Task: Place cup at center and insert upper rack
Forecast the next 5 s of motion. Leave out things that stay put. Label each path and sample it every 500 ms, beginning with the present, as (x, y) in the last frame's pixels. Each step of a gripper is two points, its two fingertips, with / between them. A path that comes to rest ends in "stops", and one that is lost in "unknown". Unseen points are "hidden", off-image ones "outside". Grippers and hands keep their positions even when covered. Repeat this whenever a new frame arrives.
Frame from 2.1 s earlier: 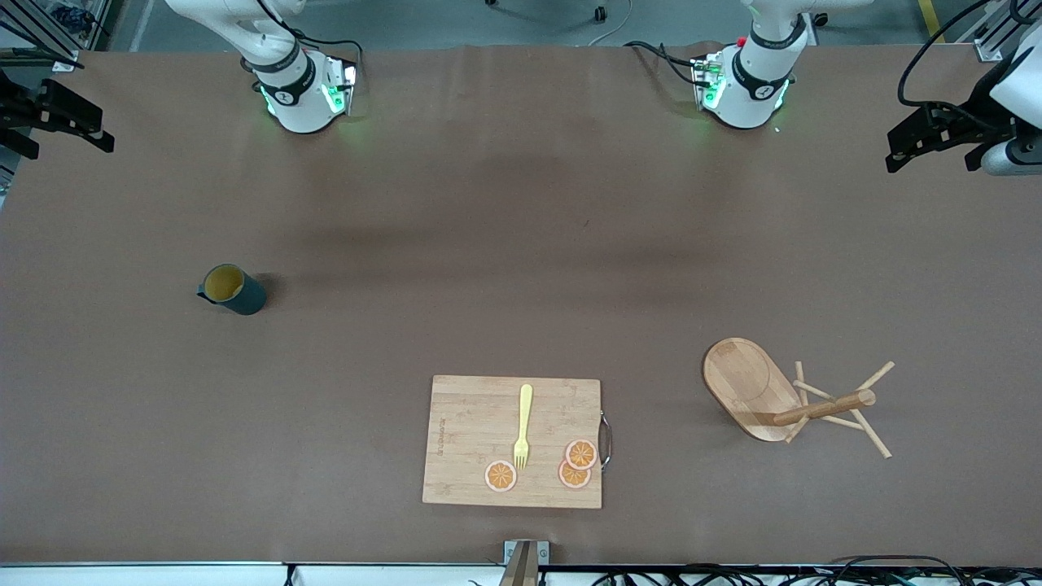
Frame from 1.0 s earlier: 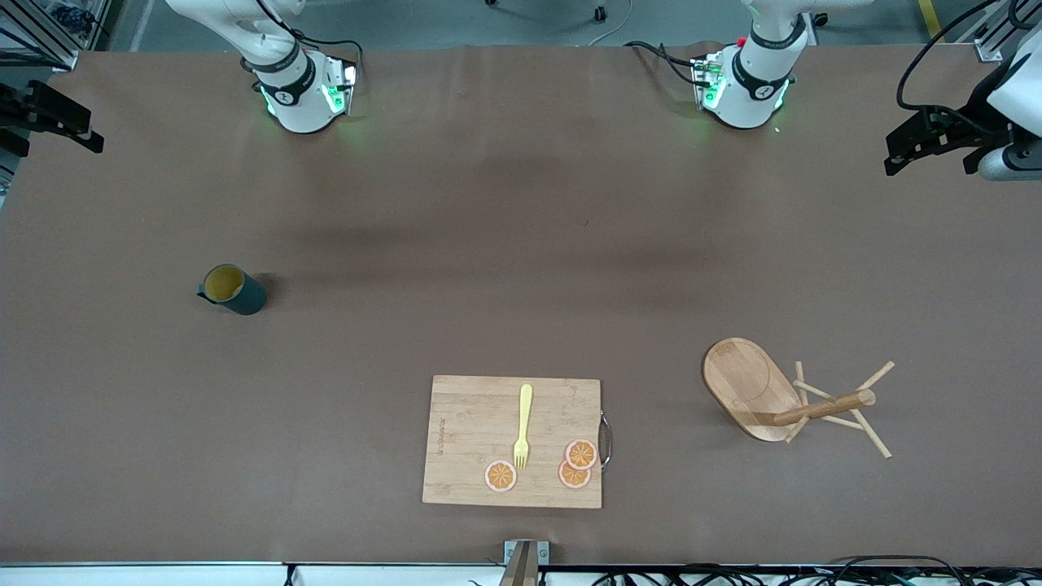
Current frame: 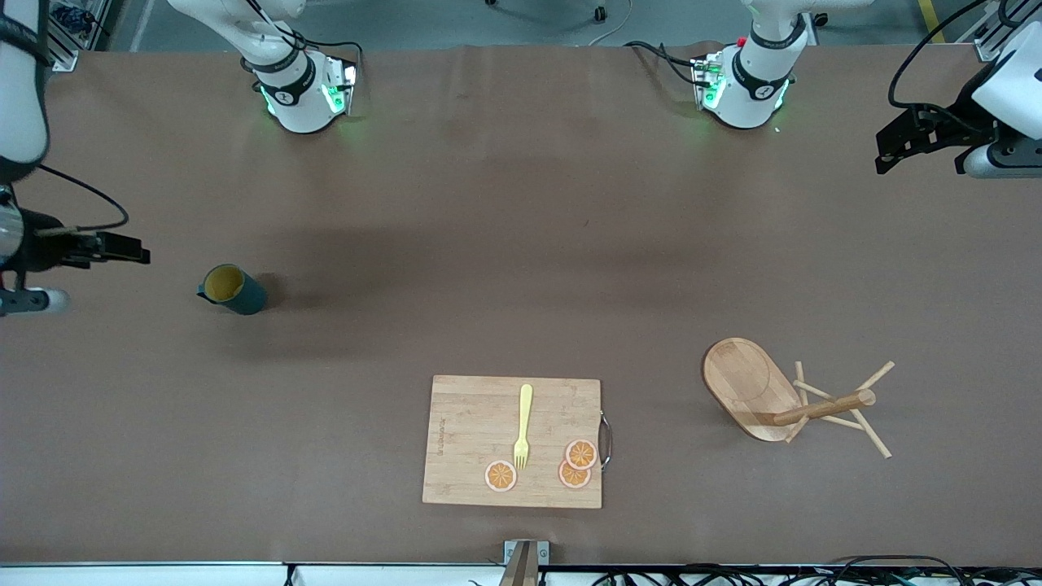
dark teal cup: (234, 290) (234, 290) (234, 290) (237, 290) (251, 289) (265, 288) (379, 270) (479, 254) (523, 256) (535, 259) (536, 262)
robot's left gripper: (881, 168)/(955, 168) (882, 168)/(955, 168) (884, 169)/(957, 168) (885, 169)/(958, 168) (884, 169)/(958, 168) (852, 196)/(922, 198) (793, 223)/(859, 222) (738, 253)/(798, 243) (702, 270)/(757, 253) (684, 278)/(738, 257) (659, 275)/(707, 248)
robot's right gripper: (91, 262)/(146, 258) (160, 294)/(206, 282) (170, 308)/(214, 292) (186, 308)/(227, 291) (208, 303)/(228, 293) (242, 293)/(243, 292) (363, 266)/(365, 266) (462, 248)/(464, 248) (509, 251)/(511, 252) (520, 253)/(521, 253) (511, 254)/(528, 261)

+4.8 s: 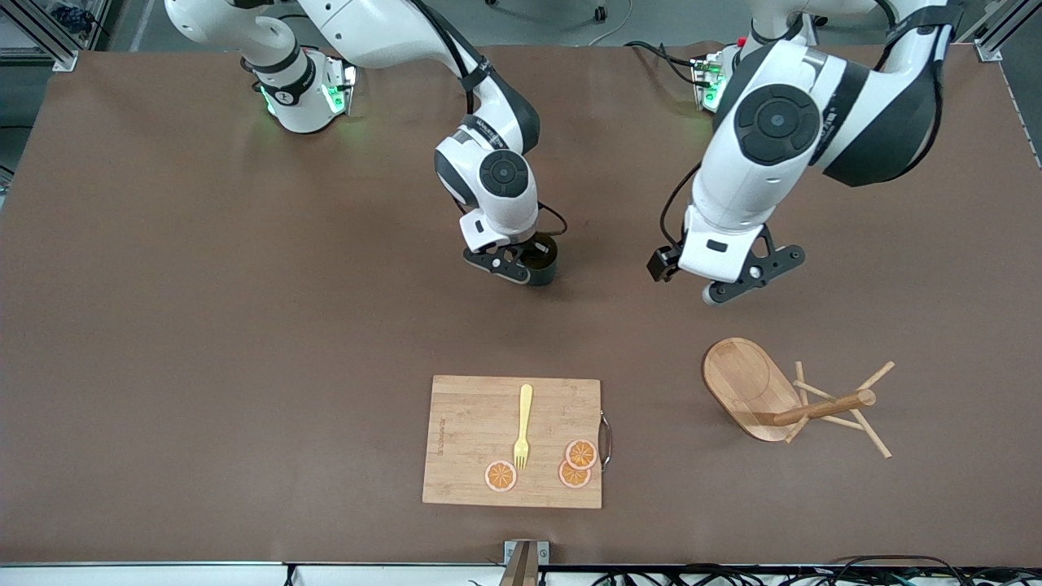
robot's left gripper: (666, 275)/(716, 250) (645, 277)/(691, 247) (611, 271)/(654, 241) (566, 256)/(604, 225) (522, 246)/(556, 218) (500, 244)/(532, 221) (503, 252)/(531, 232) (508, 257)/(531, 240) (511, 262)/(529, 247) (516, 259)/(523, 253) (517, 265)/(523, 259)
robot's right gripper: (516, 253)/(523, 256) (496, 254)/(532, 267) (392, 270)/(441, 276) (221, 297)/(275, 295) (107, 261)/(166, 265) (76, 254)/(136, 258) (79, 255)/(140, 258) (62, 228)/(126, 231) (40, 176)/(106, 179) (31, 152)/(99, 155) (35, 153)/(103, 156)

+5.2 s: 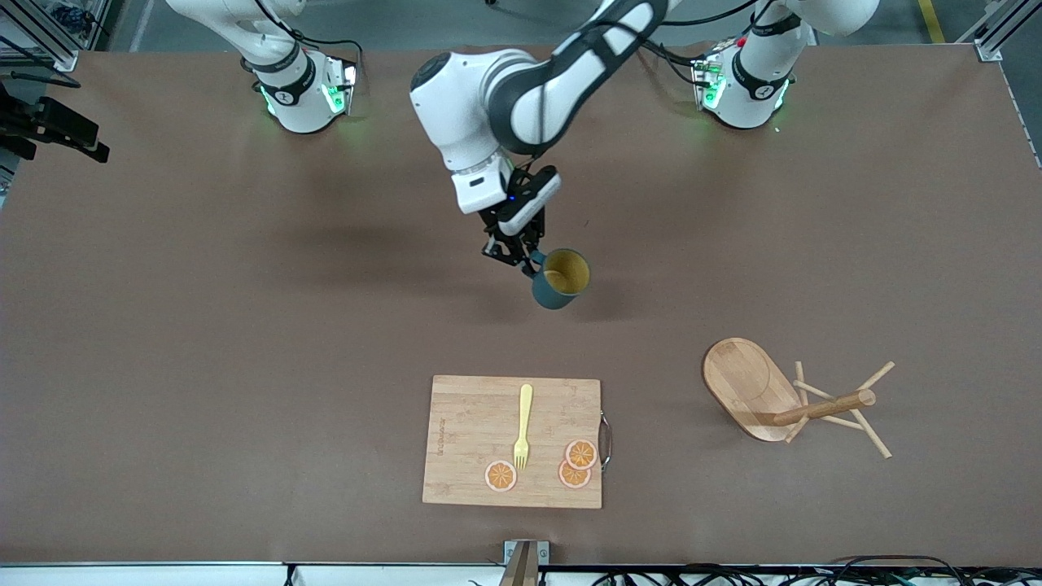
dark teal cup: (560, 278) (623, 295) (684, 309) (724, 328) (746, 346) (752, 365) (767, 378) (784, 388) (798, 393) stops
robot's left gripper: (531, 271)/(538, 264) (590, 285)/(597, 276) (658, 297)/(664, 286) (710, 313)/(715, 303) (774, 339)/(775, 328) (758, 360)/(757, 347) (781, 381)/(779, 368) (802, 391)/(799, 378) (817, 396)/(814, 384) (818, 407)/(809, 374) (823, 385)/(816, 328)

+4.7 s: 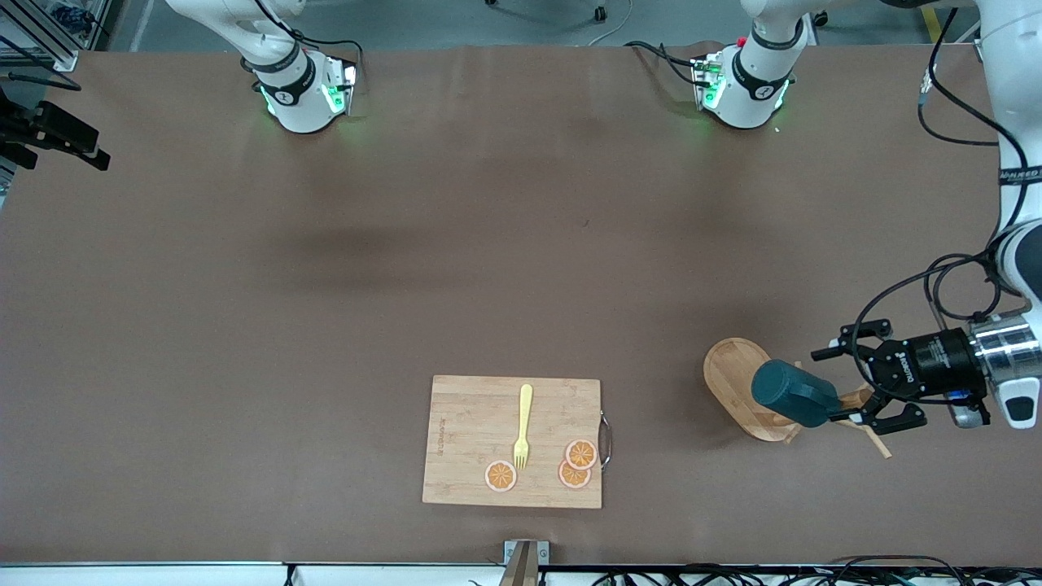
robot's left gripper: (829, 415)/(814, 362) (800, 343)/(812, 293) (784, 278)/(829, 242) (836, 235)/(904, 218) (869, 197)/(936, 189) (865, 188)/(932, 184) (877, 189)/(944, 183) (883, 195)/(950, 189) stops

